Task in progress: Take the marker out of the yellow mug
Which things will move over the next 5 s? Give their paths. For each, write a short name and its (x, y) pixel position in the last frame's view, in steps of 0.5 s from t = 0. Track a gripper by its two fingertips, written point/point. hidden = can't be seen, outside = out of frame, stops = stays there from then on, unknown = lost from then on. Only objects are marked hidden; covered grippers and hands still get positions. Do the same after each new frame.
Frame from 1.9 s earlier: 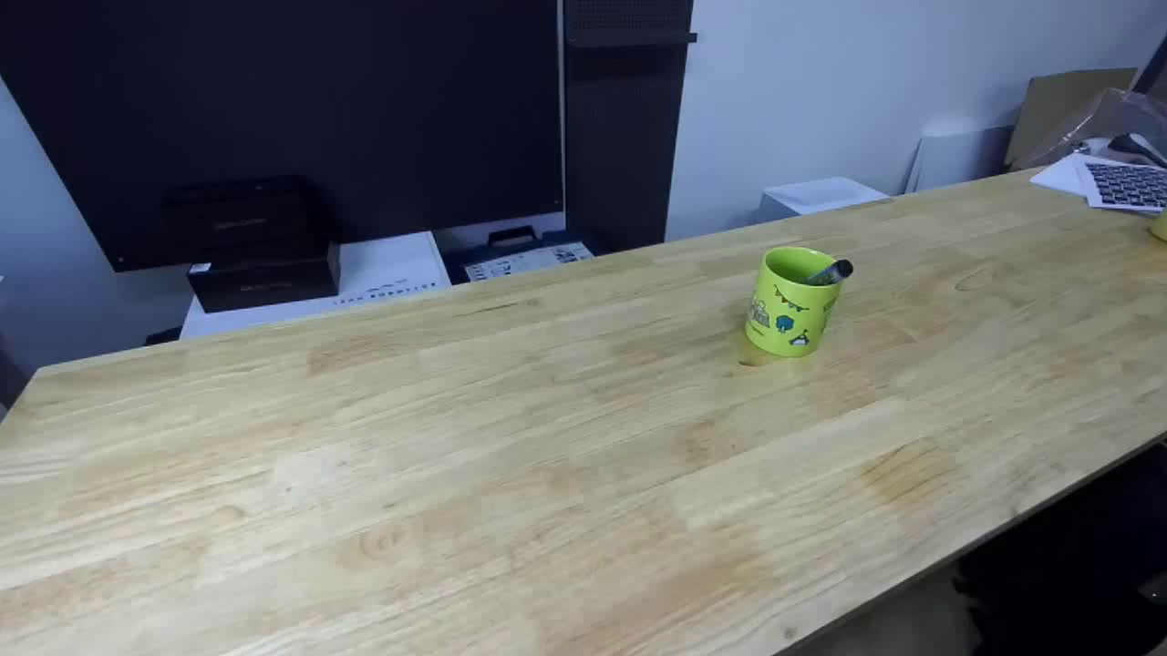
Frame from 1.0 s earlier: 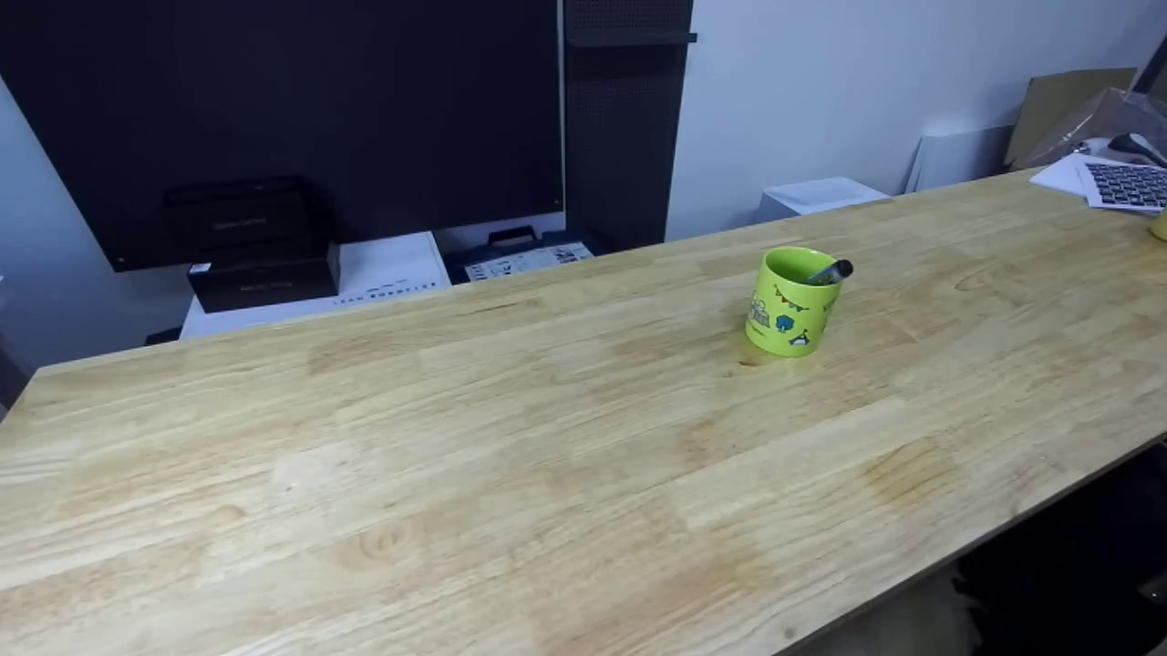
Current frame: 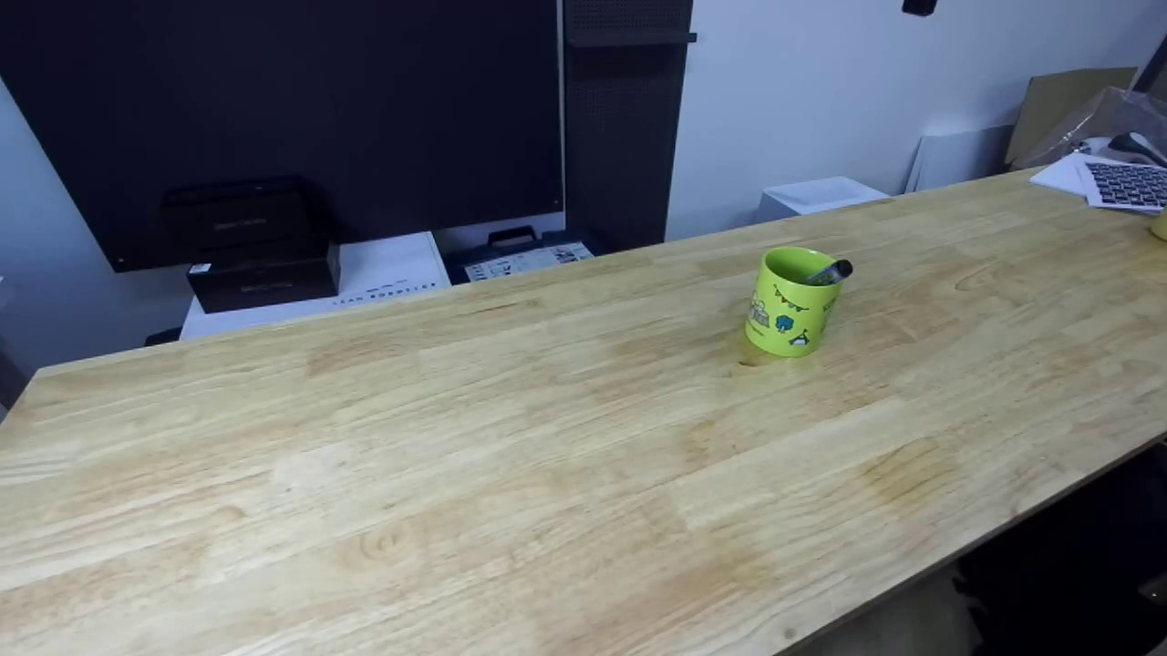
black-capped marker: (802, 293) (802, 293) (802, 293) (802, 293) (802, 293) (802, 293) (803, 293) (802, 282) (796, 258) (796, 230) (830, 203)
yellow-green cartoon mug: (793, 302) (793, 302) (793, 302) (793, 302) (793, 302) (793, 302) (793, 302) (788, 304) (775, 308) (766, 313) (766, 313)
gripper: outside/(919, 8) (950, 14)/(891, 42) (861, 143)/(841, 169) (868, 213)/(859, 240) (868, 221)/(858, 250) (860, 242)/(843, 274) (847, 266)/(833, 288) (827, 268)/(822, 276) (811, 251)/(807, 259) (814, 186)/(809, 193) (855, 146)/(850, 146)

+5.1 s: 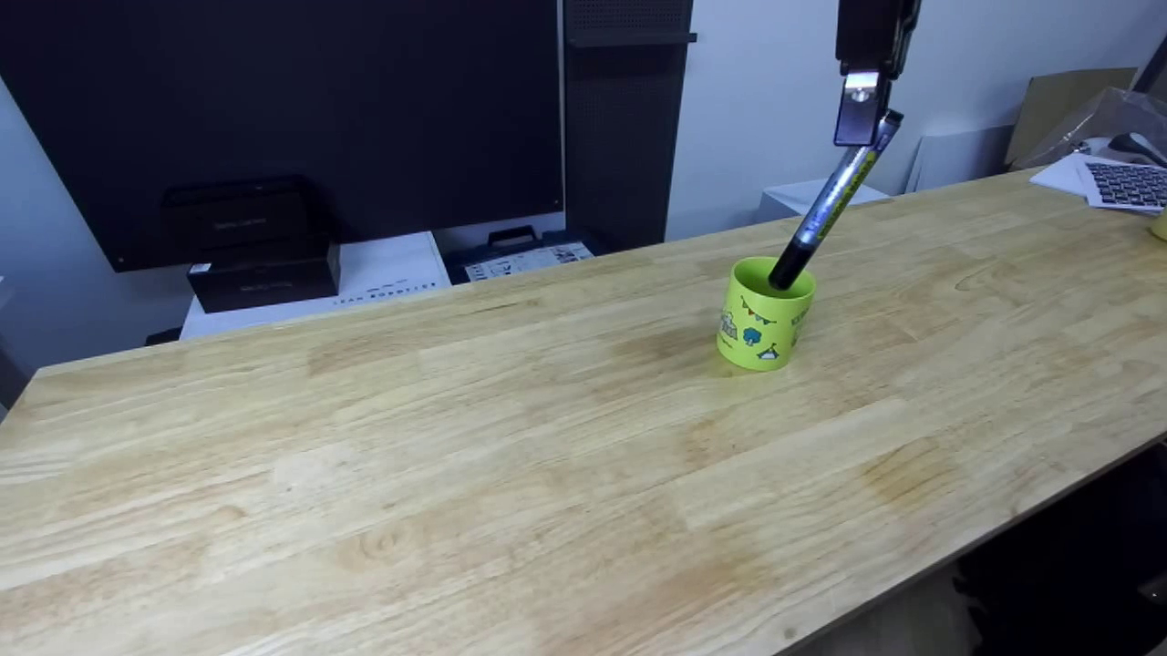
black-capped marker: (835, 200) (788, 208) (760, 241) (751, 253) (756, 271) (783, 296) (792, 316) (752, 321) (712, 325) (675, 326) (682, 328)
gripper: (857, 144)/(853, 143) (815, 160)/(803, 152) (784, 199)/(764, 194) (770, 213)/(748, 207) (771, 219)/(750, 213) (812, 256)/(792, 254) (794, 276)/(777, 279) (746, 283)/(730, 287) (709, 287)/(693, 289) (689, 285)/(672, 281) (698, 286)/(682, 281)

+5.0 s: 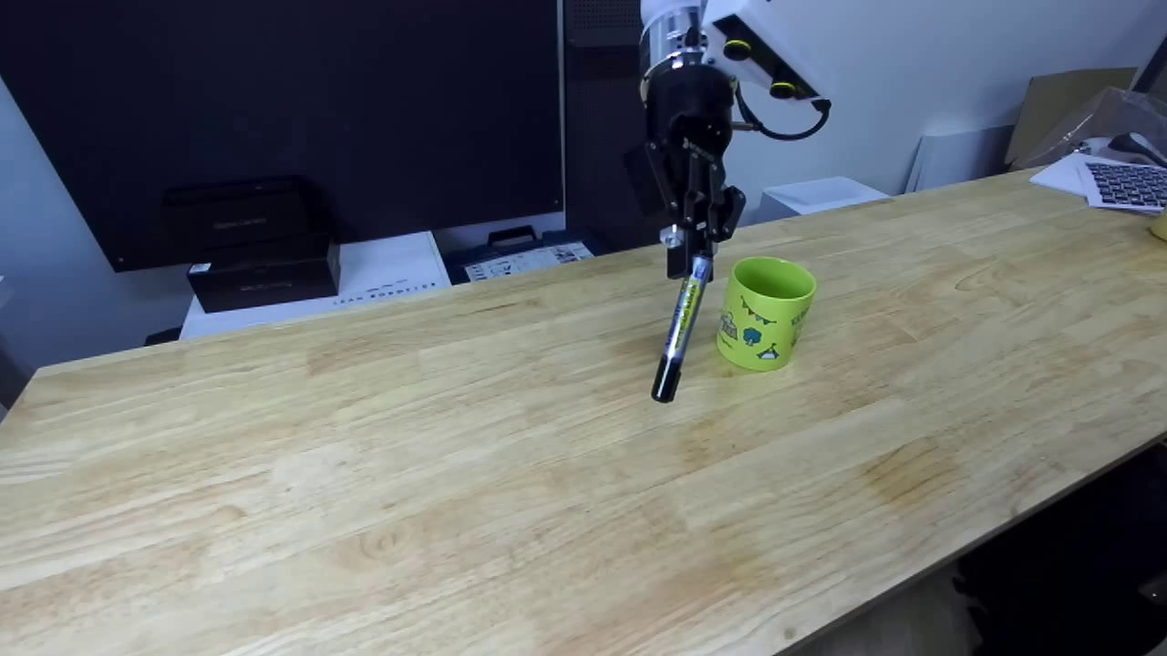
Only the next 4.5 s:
black-capped marker: (682, 328) (687, 328) (699, 333) (721, 342) (731, 352) (723, 353) (684, 377) (680, 375) (713, 379) (698, 377)
gripper: (698, 286)/(682, 281) (702, 287)/(686, 282) (707, 290)/(691, 285) (739, 304)/(724, 299) (746, 314)/(731, 310) (740, 315)/(726, 311) (742, 313)/(711, 306) (736, 296)/(682, 292) (708, 254)/(663, 276) (671, 223)/(625, 254)

